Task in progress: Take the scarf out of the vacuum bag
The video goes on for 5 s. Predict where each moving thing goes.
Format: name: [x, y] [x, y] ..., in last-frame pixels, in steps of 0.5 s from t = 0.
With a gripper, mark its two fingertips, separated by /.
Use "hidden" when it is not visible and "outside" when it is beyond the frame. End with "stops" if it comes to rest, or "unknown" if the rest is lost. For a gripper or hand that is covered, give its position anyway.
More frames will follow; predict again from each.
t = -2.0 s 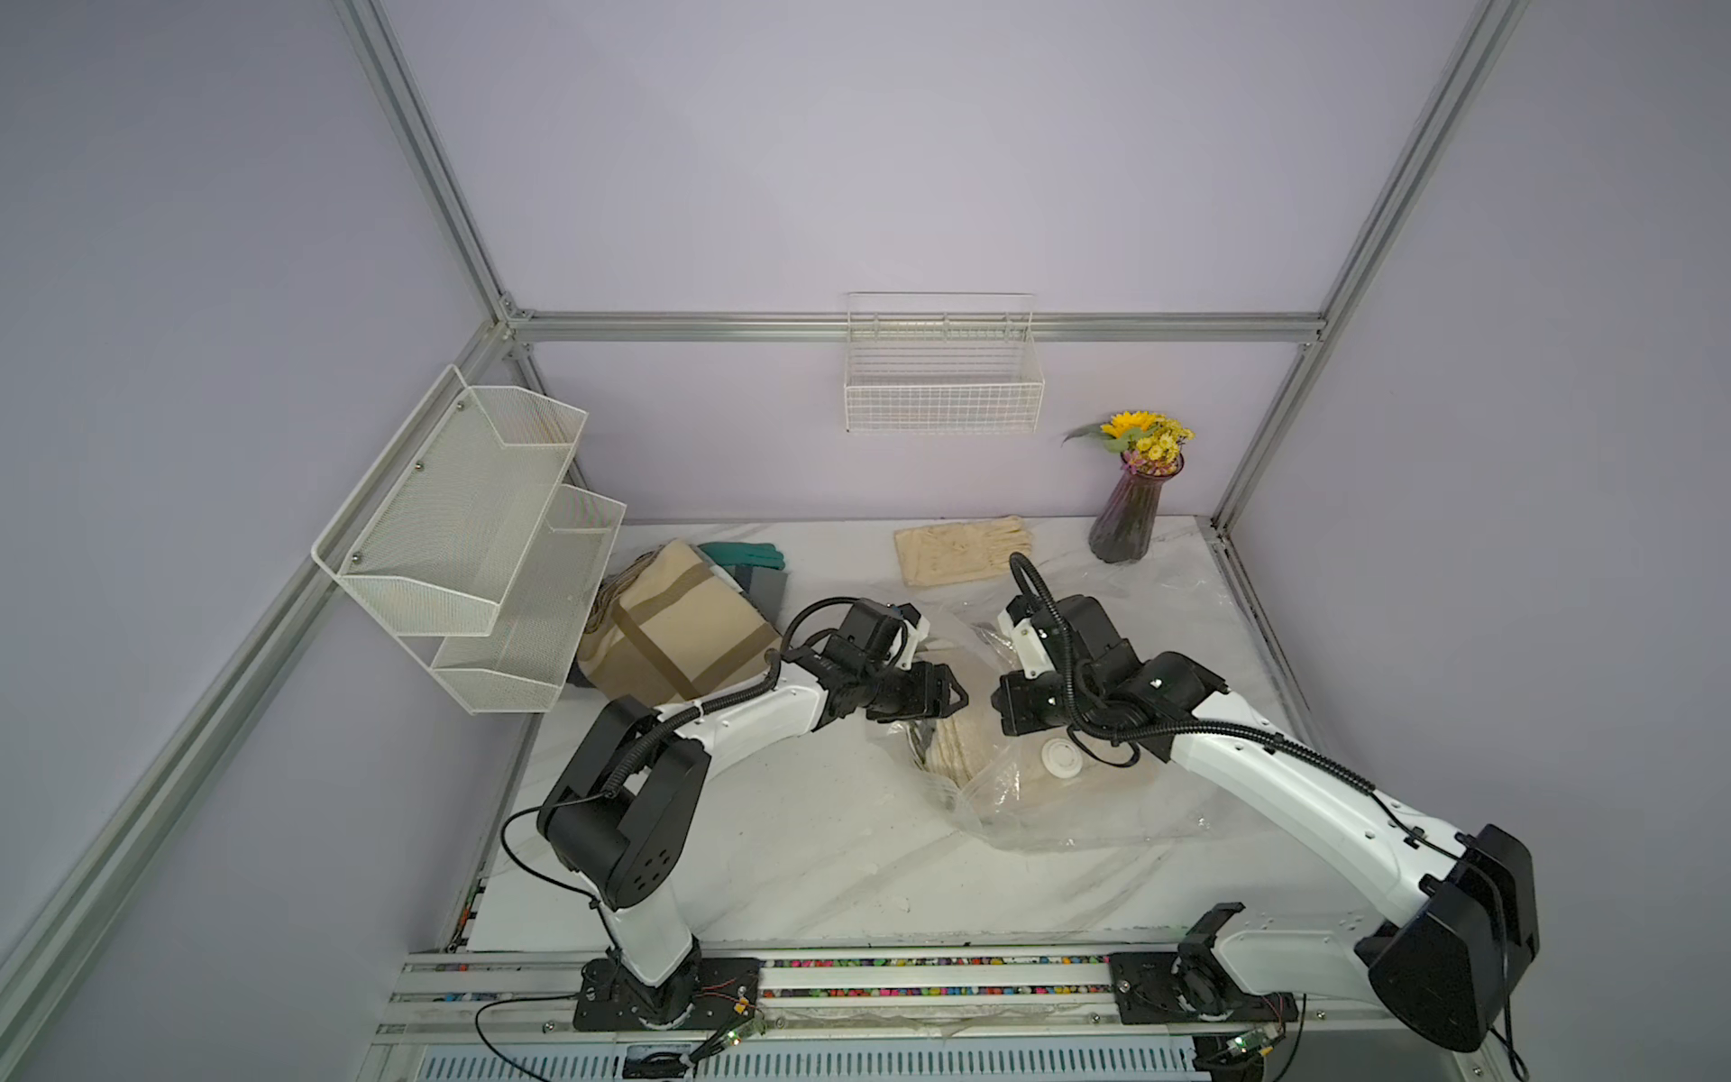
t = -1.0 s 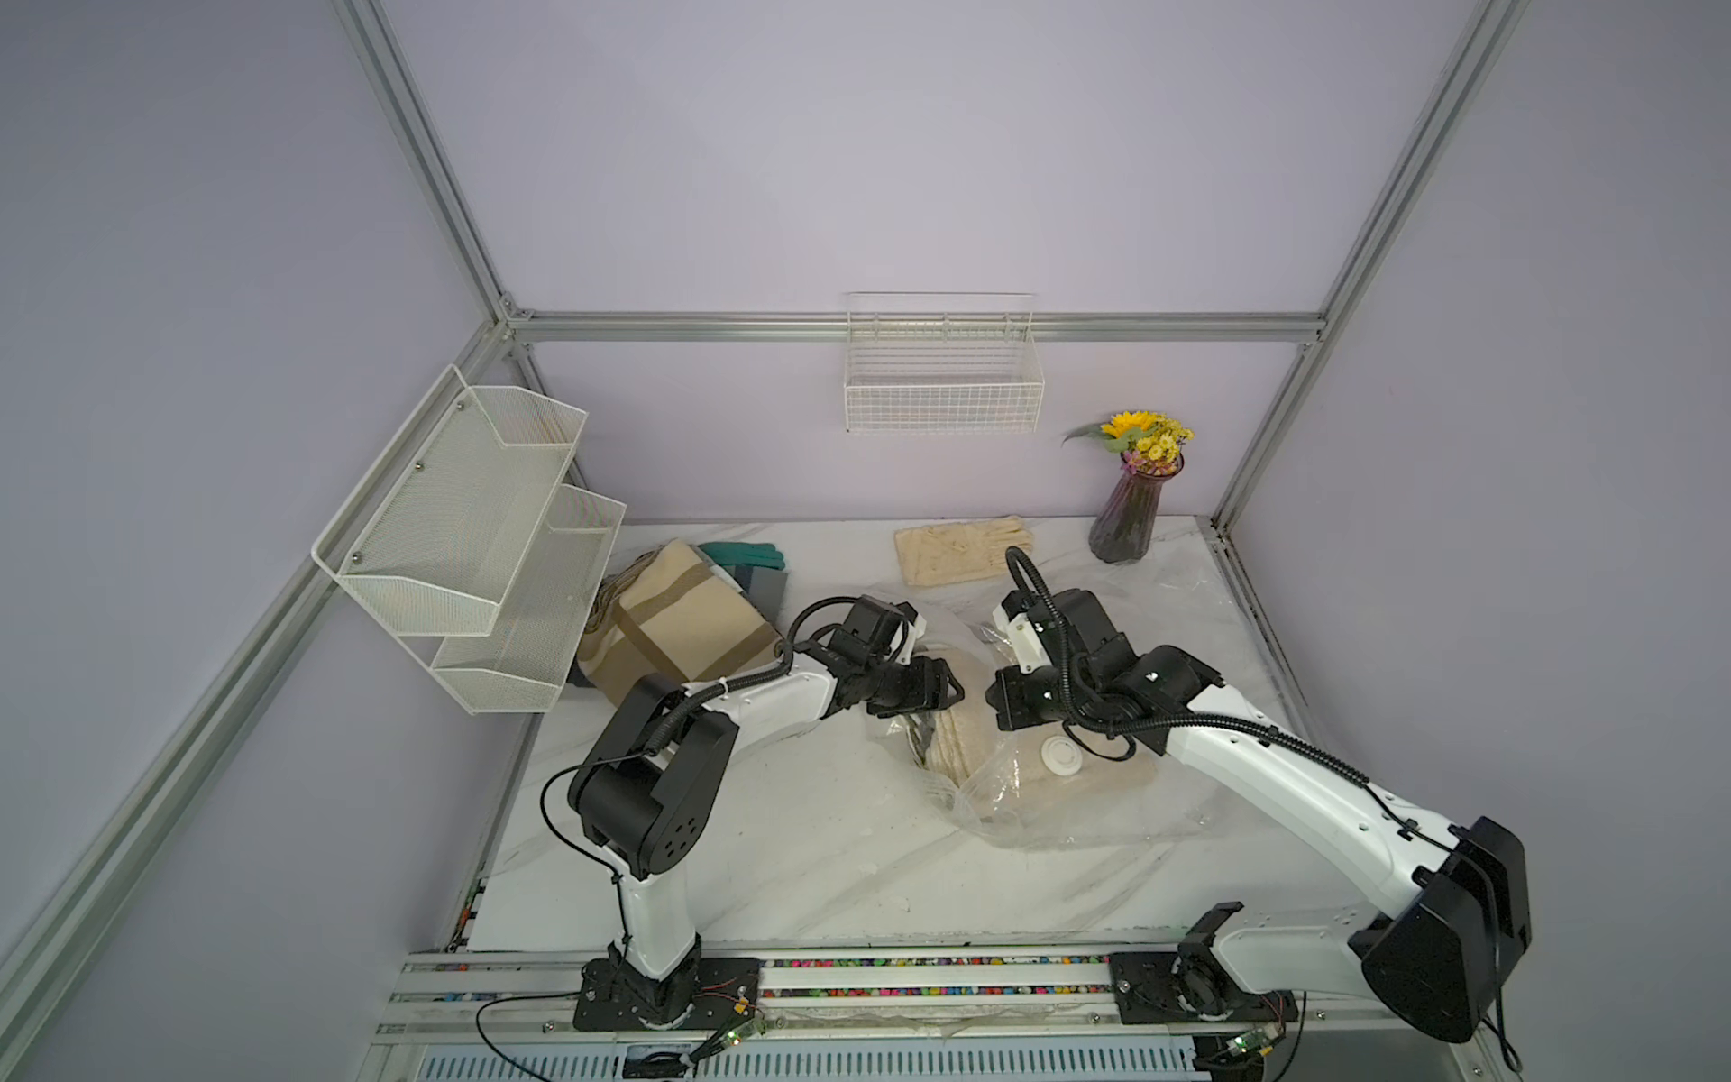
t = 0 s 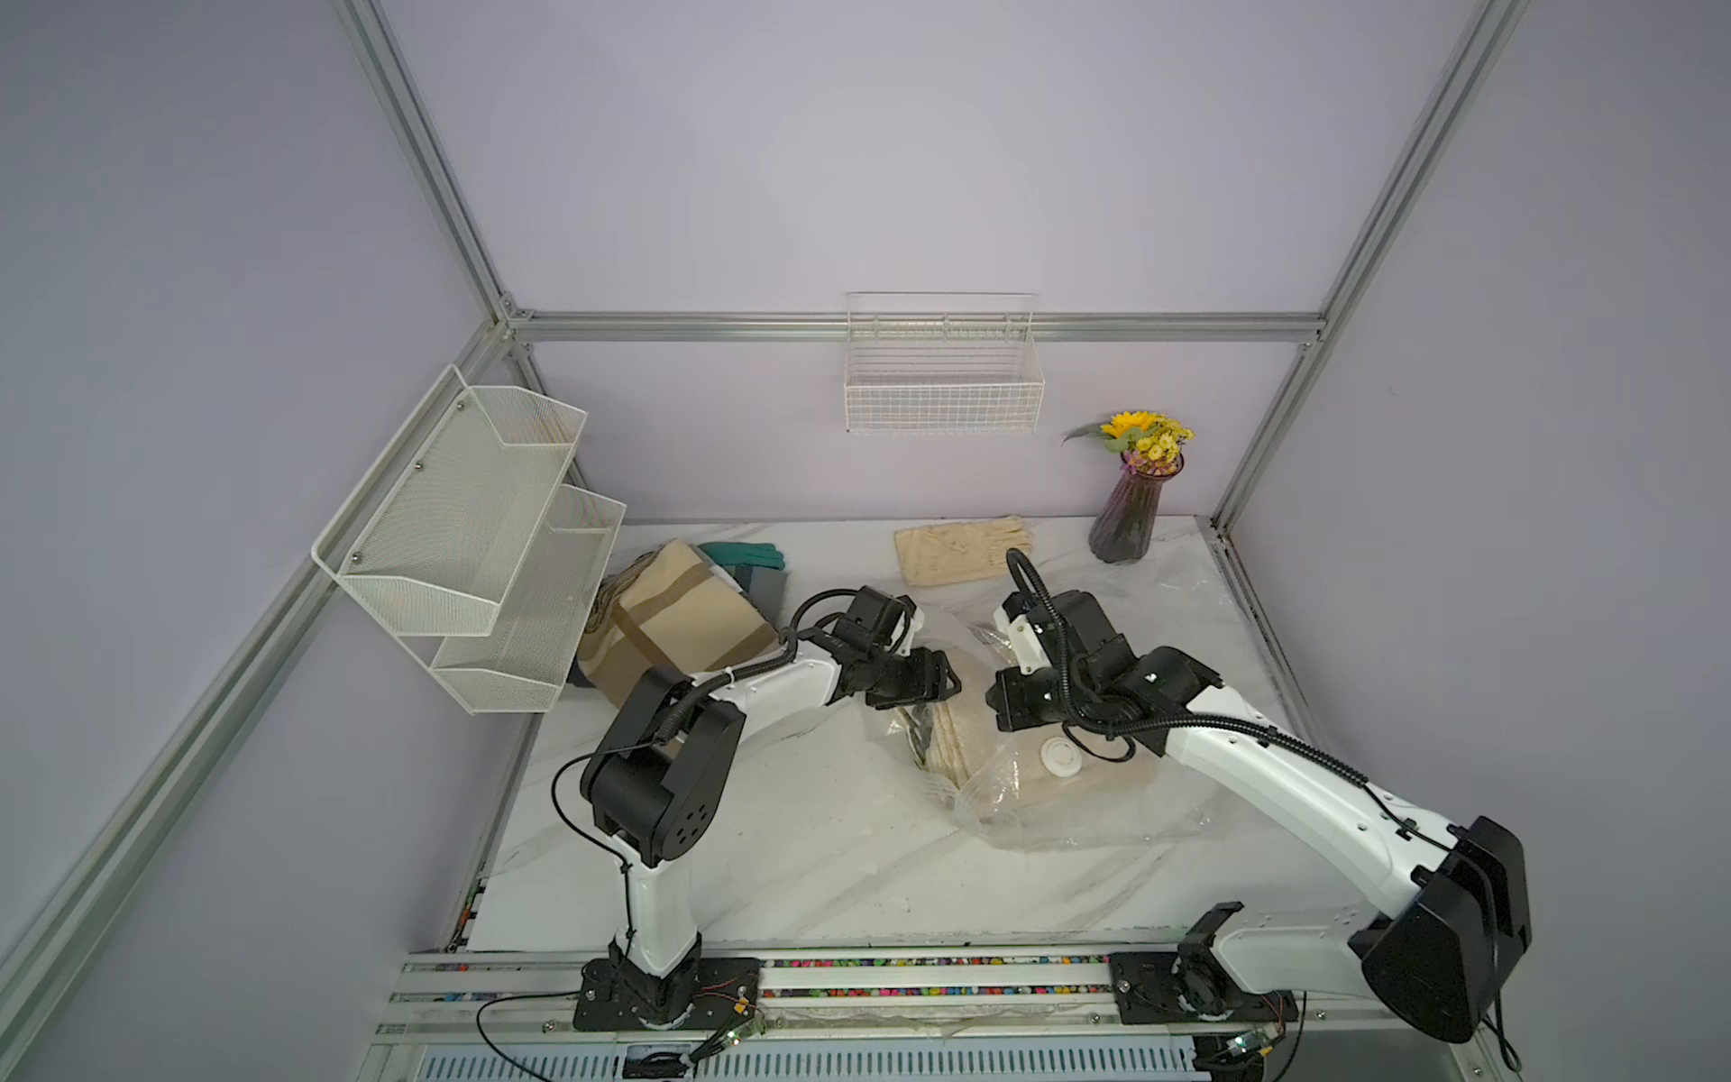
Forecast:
clear vacuum bag: [1049, 730] [1049, 730] [1049, 730] [1048, 727] [1046, 722] [1045, 720] [1049, 718] [1061, 709] [1078, 696] stops
beige scarf: [1028, 725] [1028, 725] [1028, 725] [1024, 723] [1016, 718] [998, 710] [983, 700] [967, 685] [974, 677] stops
grey and cream plaid scarf: [1022, 728] [1022, 728] [1022, 728] [1020, 725] [1016, 721] [1012, 716] [1013, 712] [1021, 701] [1040, 688] stops
robot's left gripper: [920, 694]/[960, 688] [948, 682]/[975, 678] [952, 704]/[961, 702] [963, 682]/[967, 682] [962, 671]/[966, 670] [942, 650]/[945, 649] [921, 650]/[925, 649] [894, 638]/[898, 637] [895, 639]/[899, 638] [906, 630]/[909, 629] [906, 628]/[910, 627]
robot's right gripper: [987, 699]/[989, 699] [987, 700]/[989, 699] [988, 699]/[990, 698] [993, 689]/[995, 689] [999, 683]/[1001, 683] [999, 684]/[1001, 684] [1012, 696]/[1014, 696] [1049, 694]/[1050, 694] [1103, 686]/[1105, 686] [1132, 660]/[1133, 660] [1041, 647]/[1097, 665]

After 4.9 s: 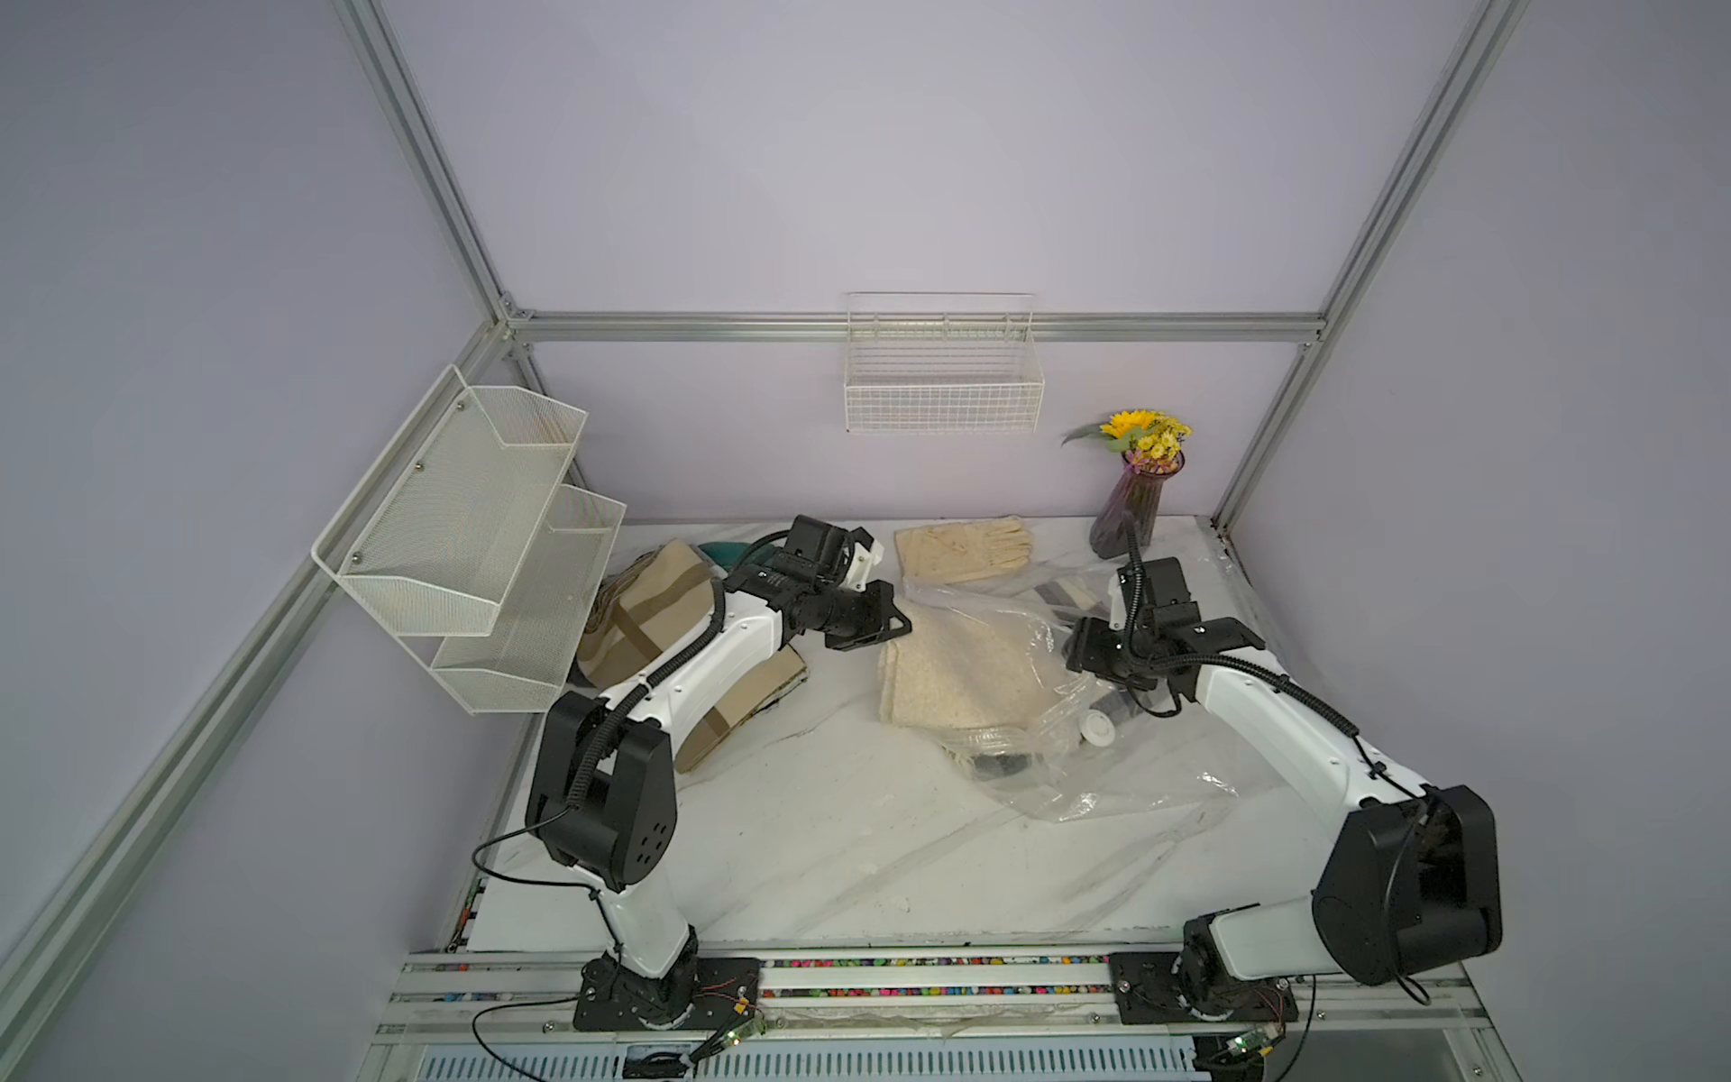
beige scarf: [971, 668] [966, 673] [964, 674] [963, 674] [948, 676] [934, 678] [903, 682] [828, 689] [778, 692] [745, 692] [730, 683]
robot's left gripper: [906, 628]/[910, 627] [905, 628]/[909, 626] [905, 628]/[908, 627] [900, 626]/[904, 625] [881, 633]/[885, 632] [853, 649]/[857, 649] [818, 650]/[822, 650] [762, 645]/[767, 646] [725, 630]/[729, 631] [682, 610]/[686, 613] [672, 570]/[675, 573]
robot's right gripper: [1065, 649]/[1105, 662] [1030, 617]/[1070, 635] [1070, 619]/[1102, 665] [1077, 632]/[1110, 682] stops

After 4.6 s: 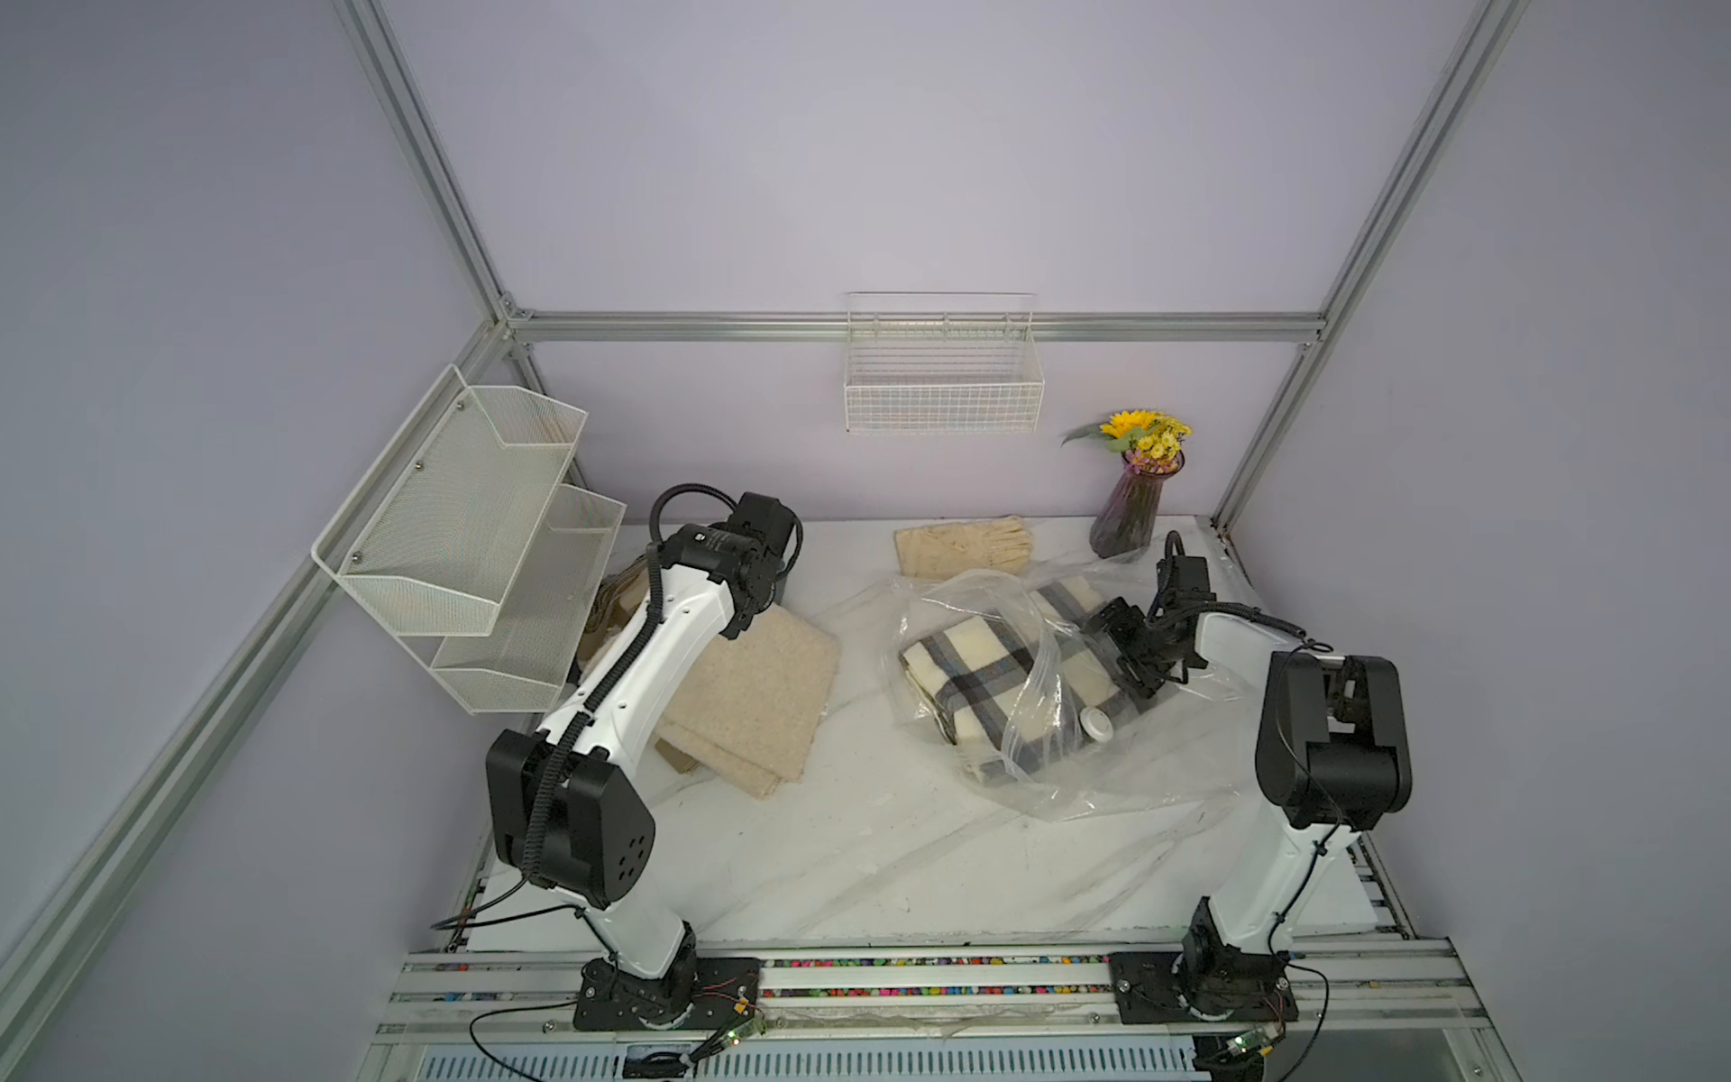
beige scarf: [738, 692] [728, 681] [718, 670] [712, 661] [710, 654] [703, 647] [710, 642] stops
robot's left gripper: [678, 601]/[683, 604] [672, 564]/[676, 567] [647, 560]/[650, 563] [645, 561]/[647, 564] [630, 578]/[633, 580] [621, 583]/[624, 585] [659, 576]/[662, 578] [652, 547]/[698, 570] [644, 537]/[698, 568] [639, 591]/[641, 592] [613, 601]/[616, 602]

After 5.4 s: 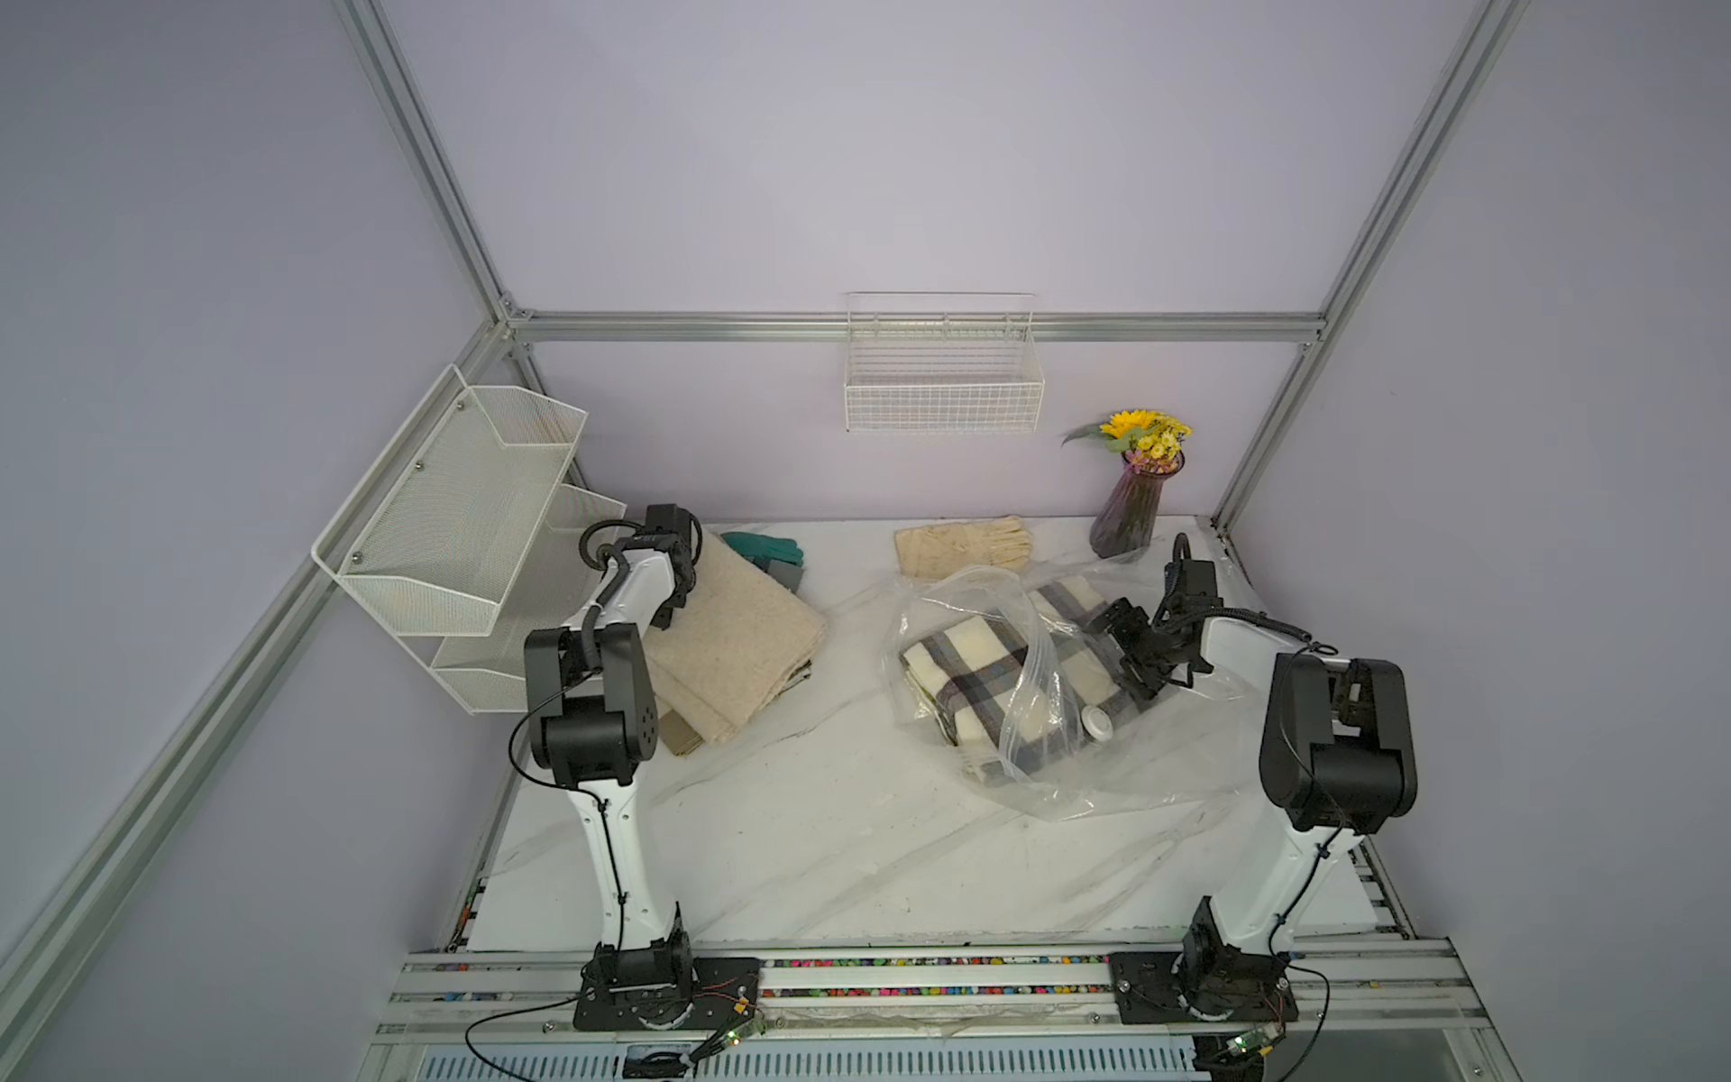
robot's left gripper: [610, 616]/[613, 617] [632, 555]/[643, 559] [651, 531]/[726, 543] [738, 597]/[805, 591] [846, 666]/[897, 648] [873, 666]/[922, 647] [881, 680]/[929, 661] [903, 693]/[949, 674] [921, 694]/[965, 673] [917, 703]/[964, 680] [927, 687]/[972, 664]
robot's right gripper: [1088, 631]/[1120, 680] [1093, 635]/[1130, 682] [1067, 577]/[1121, 612] [1000, 579]/[1071, 586] [967, 646]/[1030, 631] [1007, 649]/[1023, 644] stops

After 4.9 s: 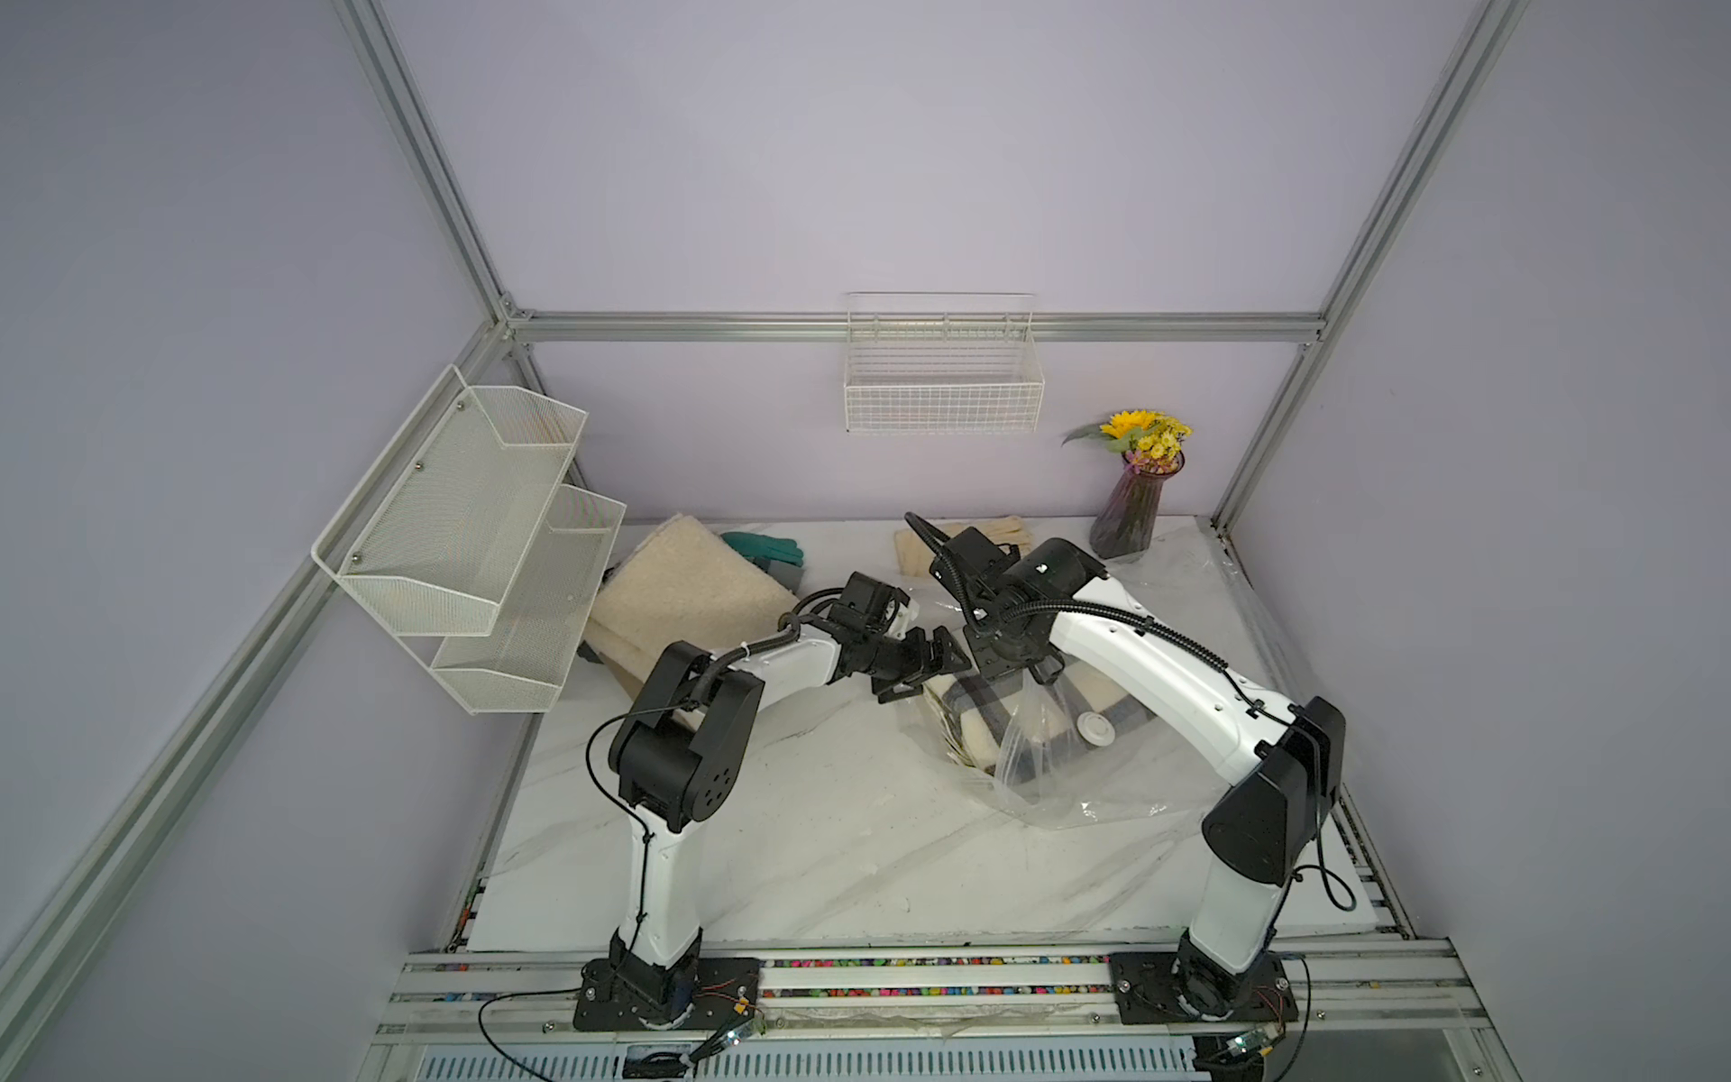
grey and cream plaid scarf: [1041, 684] [1043, 686] [1045, 687] [1049, 689] [1049, 690] [1047, 685] [1042, 680] [1035, 677] [1022, 674] [988, 667] [966, 663]
robot's left gripper: [925, 690]/[971, 666] [920, 703]/[967, 681] [932, 698]/[976, 679] [944, 695]/[978, 682] [965, 682]/[970, 680] [972, 648]/[975, 647] [983, 637]/[986, 636] [993, 625]/[995, 624] [979, 628]/[982, 628] [945, 605]/[948, 604] [930, 596]/[932, 594]

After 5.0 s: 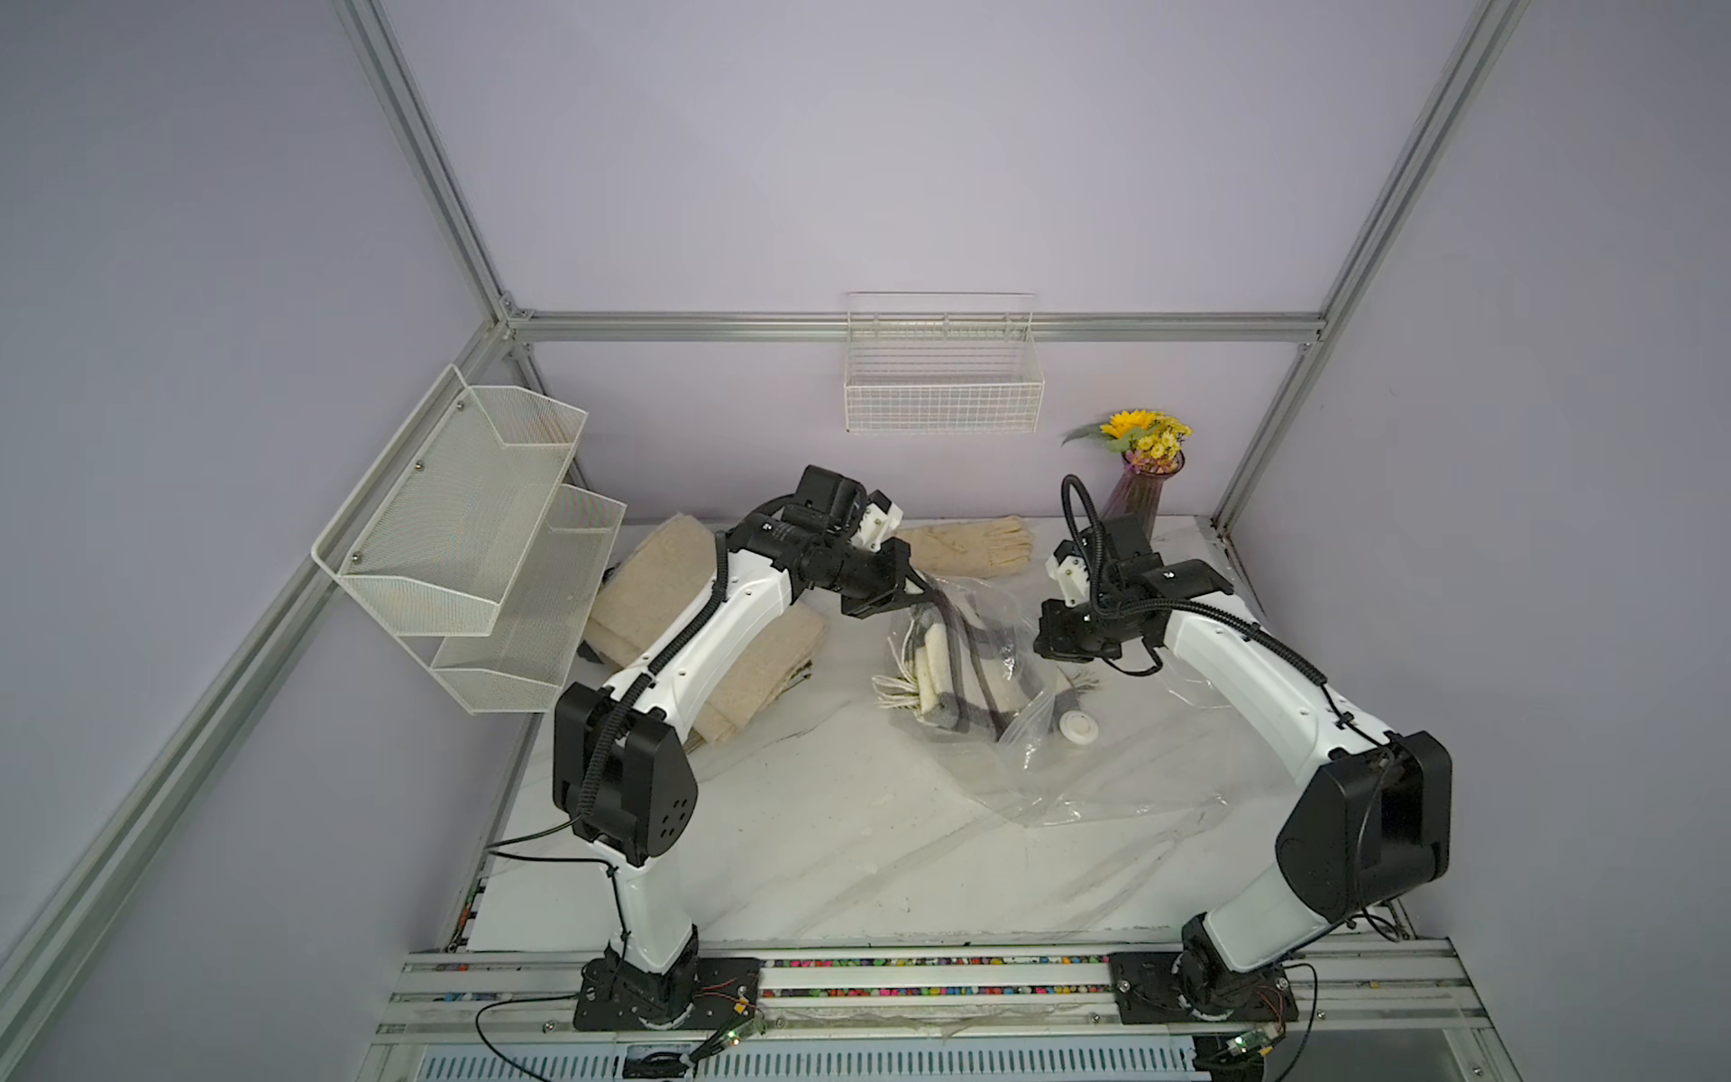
grey and cream plaid scarf: [966, 663] [912, 655] [874, 660] [847, 656] [813, 642] [776, 603] [722, 611] [714, 611] [713, 611] [725, 616] [736, 621]
robot's left gripper: [930, 596]/[932, 595] [877, 570]/[879, 568] [830, 583]/[833, 582] [793, 585]/[796, 584] [778, 559]/[782, 558] [756, 513]/[759, 512] [695, 525]/[699, 524] [663, 518]/[667, 517] [652, 517]/[656, 516] [669, 520]/[673, 520] [672, 536]/[676, 537]
robot's right gripper: [1034, 647]/[1036, 647] [1036, 650]/[1038, 650] [1030, 659]/[1032, 659] [1024, 663]/[1026, 663] [1017, 668]/[1019, 667] stops

